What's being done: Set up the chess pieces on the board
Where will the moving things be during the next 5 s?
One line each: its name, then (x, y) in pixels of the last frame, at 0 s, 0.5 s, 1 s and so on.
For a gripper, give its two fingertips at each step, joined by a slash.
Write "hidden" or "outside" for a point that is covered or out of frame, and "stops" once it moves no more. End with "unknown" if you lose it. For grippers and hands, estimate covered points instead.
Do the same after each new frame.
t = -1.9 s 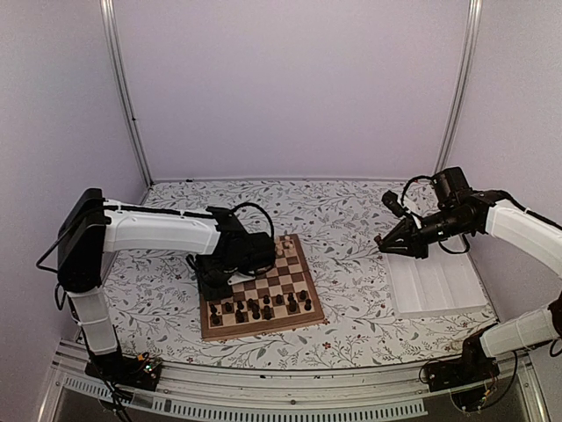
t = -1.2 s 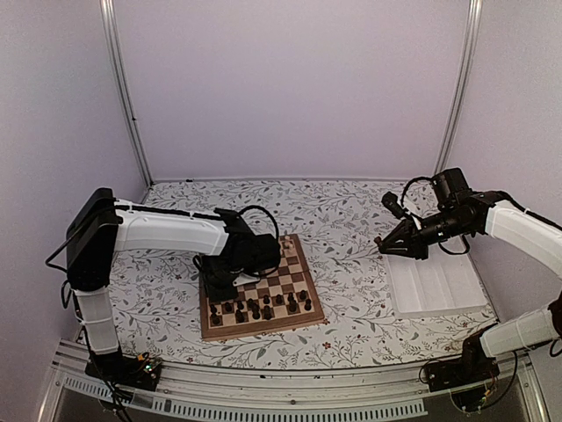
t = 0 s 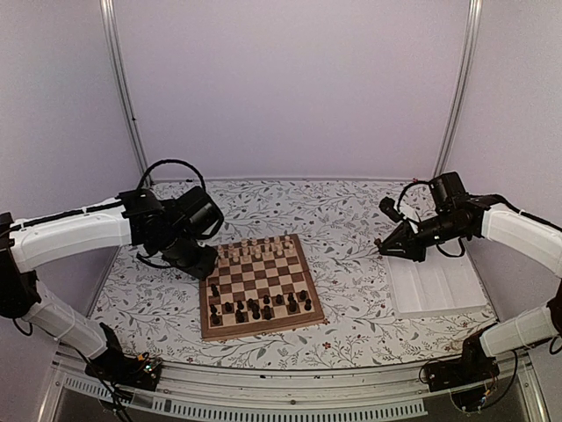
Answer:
dark chess piece: (215, 290) (215, 290) (215, 290) (219, 287) (227, 296) (231, 313) (228, 316) stops
dark chess piece: (379, 244) (378, 247) (378, 248) (378, 248) (378, 248) (378, 248) (378, 248) (378, 249) (377, 250) (352, 243) (331, 242)
robot's left gripper: (197, 265)/(212, 272) (208, 277)/(220, 281) (210, 286)/(219, 289) (211, 286)/(215, 287) (228, 296)/(231, 298) (230, 311)/(233, 313) (224, 314)/(227, 316) (224, 314)/(228, 316) (223, 313)/(232, 319) (250, 250)/(264, 256) (314, 235)/(325, 235)
robot's right gripper: (381, 251)/(383, 247) (380, 253)/(382, 249) (380, 254)/(382, 250) (380, 254)/(382, 250) (380, 253)/(382, 249) (381, 254)/(382, 250) (380, 254)/(382, 250) (380, 255)/(381, 251) (380, 255)/(381, 251) (356, 245)/(356, 241) (333, 246)/(333, 241)

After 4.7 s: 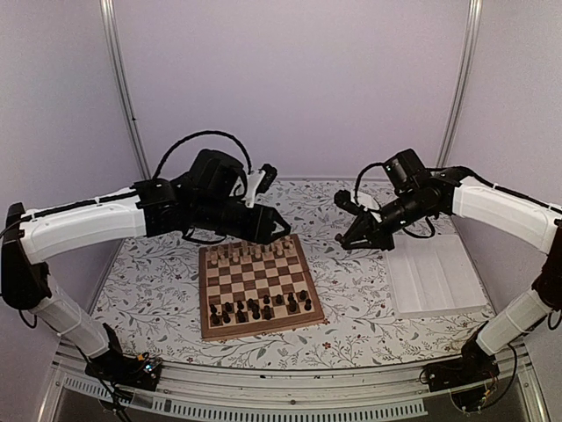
dark chess piece: (340, 239) (327, 244) (326, 243) (326, 241) (328, 222) (338, 202) (344, 201) (323, 213) (298, 252) (284, 285) (300, 289)
robot's left gripper: (276, 229)/(290, 232) (320, 233)/(329, 233) (323, 238)/(332, 238) (326, 242)/(329, 242) (319, 216)/(321, 216) (331, 202)/(334, 203) (339, 199)/(342, 199) (264, 157)/(282, 162) (189, 164)/(211, 168) (182, 161)/(206, 165) (199, 190)/(212, 193)
robot's right gripper: (344, 246)/(344, 242) (332, 251)/(331, 246) (330, 250)/(330, 245) (330, 251)/(330, 245) (366, 196)/(363, 192) (353, 201)/(345, 204) (348, 201)/(347, 201) (332, 196)/(332, 194) (304, 249)/(304, 246) (287, 283)/(286, 281) (302, 288)/(301, 285)

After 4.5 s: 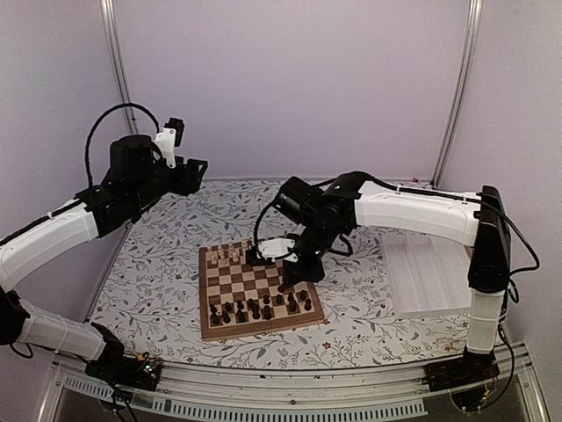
dark chess piece: (227, 317) (227, 317) (227, 317) (227, 317) (227, 317) (231, 304) (237, 286) (268, 300) (280, 308) stops
dark chess piece: (283, 287) (301, 289) (308, 278) (311, 274) (312, 273) (316, 271) (321, 267) (340, 262) (348, 261) stops
robot's left gripper: (182, 161)/(206, 165) (200, 198)/(213, 201) (213, 297)/(225, 306) (215, 307)/(226, 316) (220, 310)/(228, 316) (225, 313)/(228, 315) (233, 280)/(235, 282) (275, 291)/(277, 293) (281, 302)/(282, 304) (278, 306)/(279, 308) (275, 303)/(281, 310)
robot's right gripper: (286, 285)/(286, 282) (304, 287)/(304, 284) (313, 273)/(313, 270) (316, 271)/(316, 268) (317, 271)/(316, 268) (318, 271)/(317, 268) (327, 264)/(326, 262) (351, 256)/(351, 254) stops

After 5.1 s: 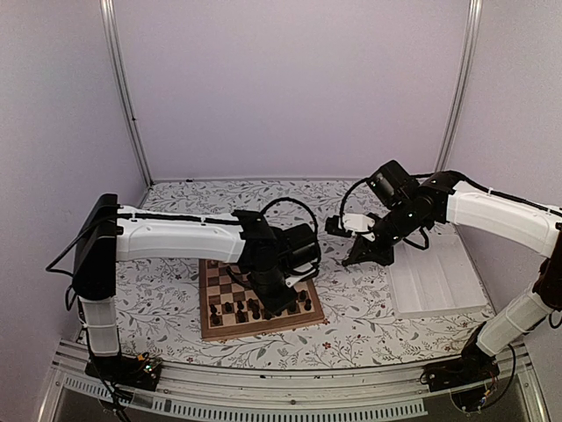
dark chess piece: (347, 262) (334, 245) (305, 250) (289, 273) (286, 279) (286, 279) (286, 279) (290, 285) stops
robot's left gripper: (275, 302)/(282, 311) (255, 251)/(266, 262) (192, 211)/(207, 218) (196, 208)/(209, 214) (200, 212)/(213, 218) (245, 233)/(257, 241) (286, 271)/(298, 277) (284, 272)/(294, 277) (284, 273)/(294, 279) (286, 277)/(297, 283) (287, 282)/(296, 287)
robot's right gripper: (352, 260)/(352, 258) (340, 243)/(340, 240) (305, 250)/(305, 248) (289, 273)/(288, 271) (290, 280)/(286, 269) (352, 234)/(355, 222) (383, 239)/(389, 228) (380, 234)/(386, 223) stops

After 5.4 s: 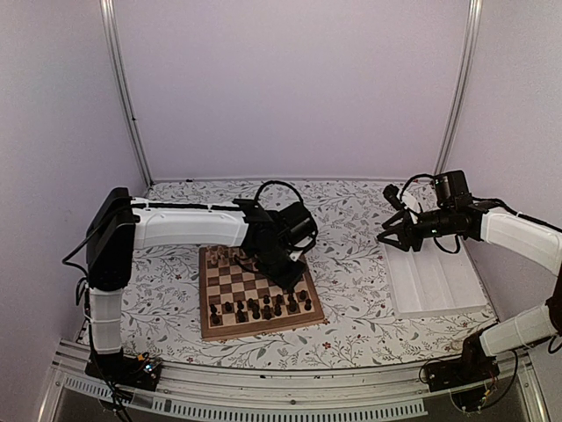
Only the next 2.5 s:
dark chess piece: (291, 288) (264, 298) (238, 308) (226, 314) stops
robot's left gripper: (288, 283)/(292, 286) (255, 267)/(259, 269) (223, 305)/(227, 307) (226, 310)/(230, 312) (222, 314)/(230, 318) (229, 290)/(244, 297)
robot's right gripper: (379, 238)/(384, 227) (378, 238)/(383, 227) (378, 238)/(383, 227) (378, 238)/(383, 227) (378, 238)/(383, 227) (381, 228)/(388, 215)

